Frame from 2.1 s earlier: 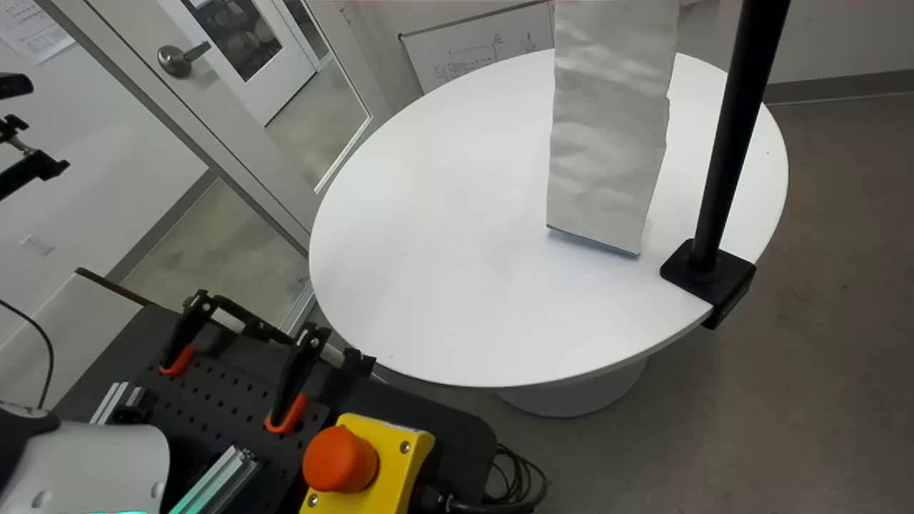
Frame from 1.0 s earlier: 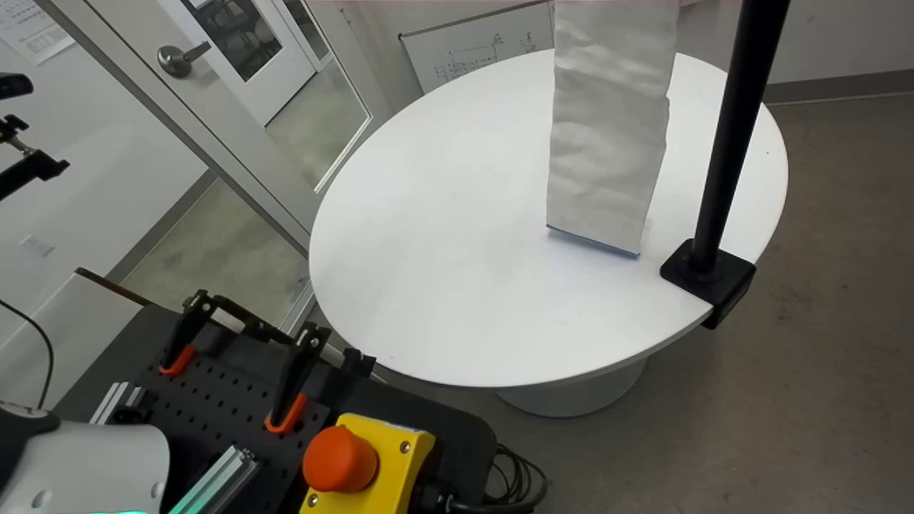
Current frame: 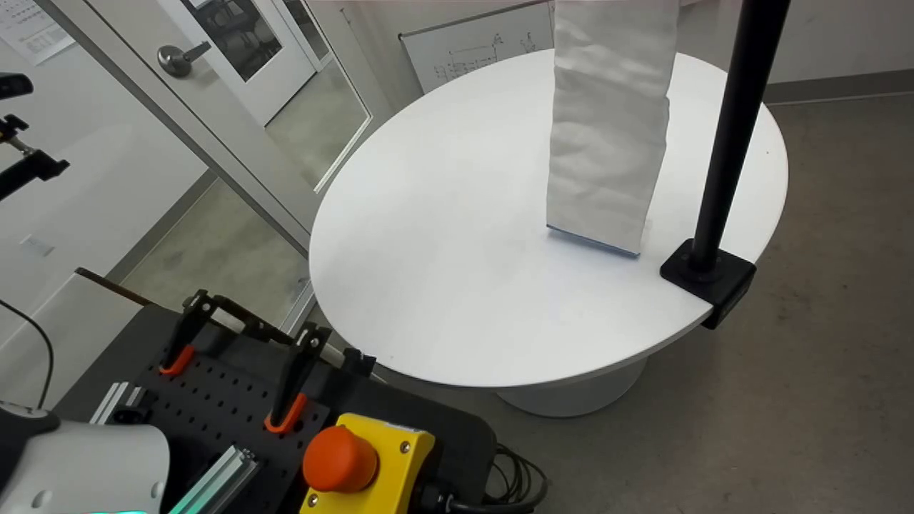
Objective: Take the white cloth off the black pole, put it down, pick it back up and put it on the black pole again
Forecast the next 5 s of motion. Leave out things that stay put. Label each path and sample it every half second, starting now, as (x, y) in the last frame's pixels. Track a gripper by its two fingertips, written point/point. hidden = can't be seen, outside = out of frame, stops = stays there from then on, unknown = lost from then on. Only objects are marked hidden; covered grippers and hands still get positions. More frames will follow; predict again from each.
white cloth with blue stripes: (611, 109) (611, 109) (611, 109) (611, 108) (609, 107) (608, 106) (594, 102) (568, 96) (487, 80) (421, 84) (406, 118)

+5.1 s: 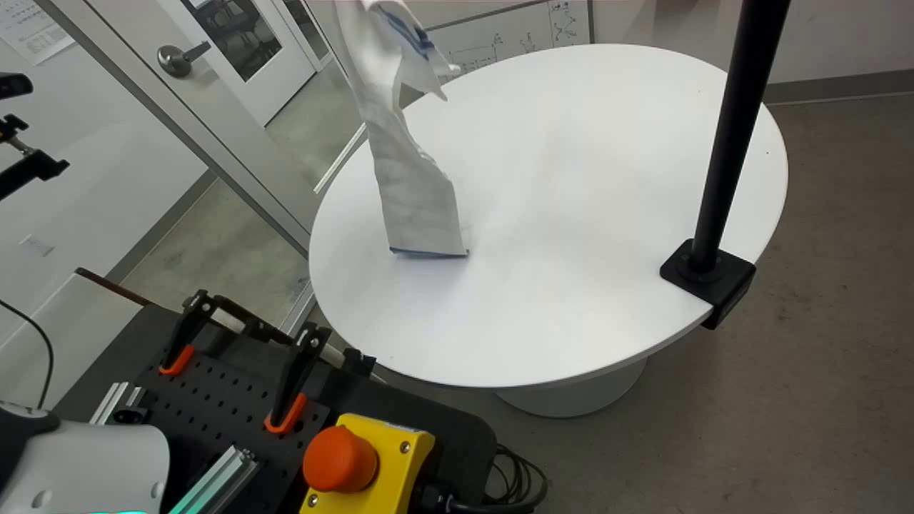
white cloth with blue stripes: (404, 123) (414, 171) (431, 202) (442, 228) (457, 245) (463, 253) stops
gripper: outside (371, 65)/(366, 65) (403, 103)/(398, 104) (416, 144)/(411, 144) (438, 139)/(415, 139) (428, 123)/(389, 121) (414, 131)/(377, 122) (416, 132)/(378, 123) (415, 167)/(377, 159) (423, 197)/(386, 190) (439, 217)/(404, 210)

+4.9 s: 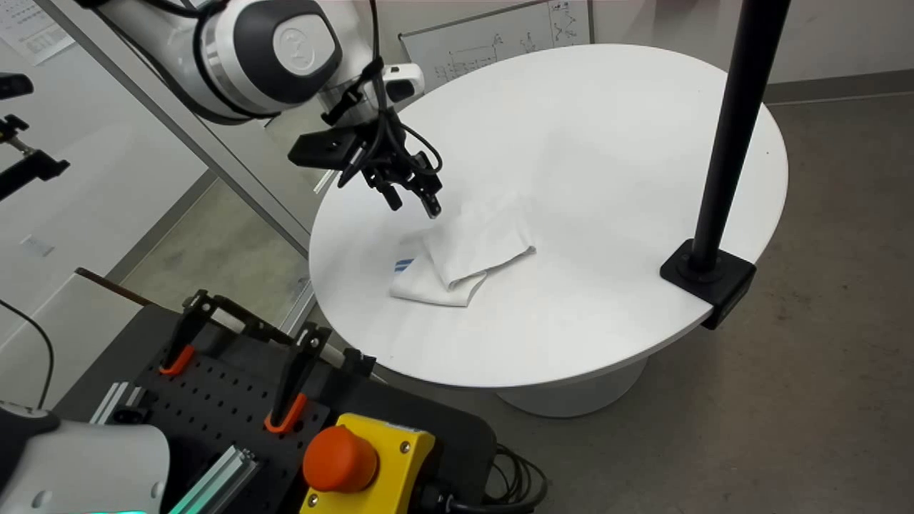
white cloth with blue stripes: (463, 253) (463, 253) (463, 253) (462, 248) (461, 235) (460, 221) (455, 198) (442, 160) (446, 100) (433, 44) hidden
gripper: (435, 214)/(400, 207) (447, 222)/(413, 216) (457, 231)/(423, 227) (454, 236)/(436, 234) (447, 235)/(446, 234) (448, 200)/(447, 200) (441, 130)/(439, 130) (415, 75)/(413, 75) outside outside outside

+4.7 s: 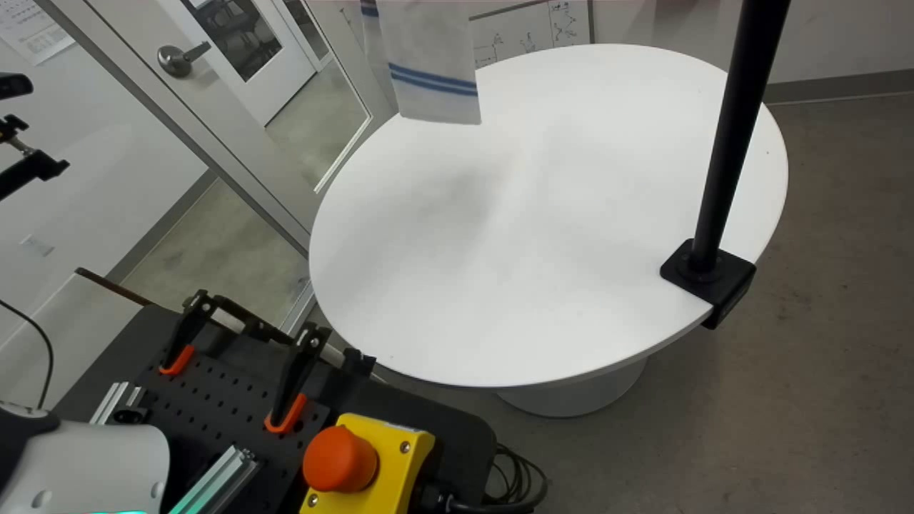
white cloth with blue stripes: (424, 20) hidden hidden hidden hidden hidden (513, 1) (525, 4) (537, 7) (547, 9) (551, 8)

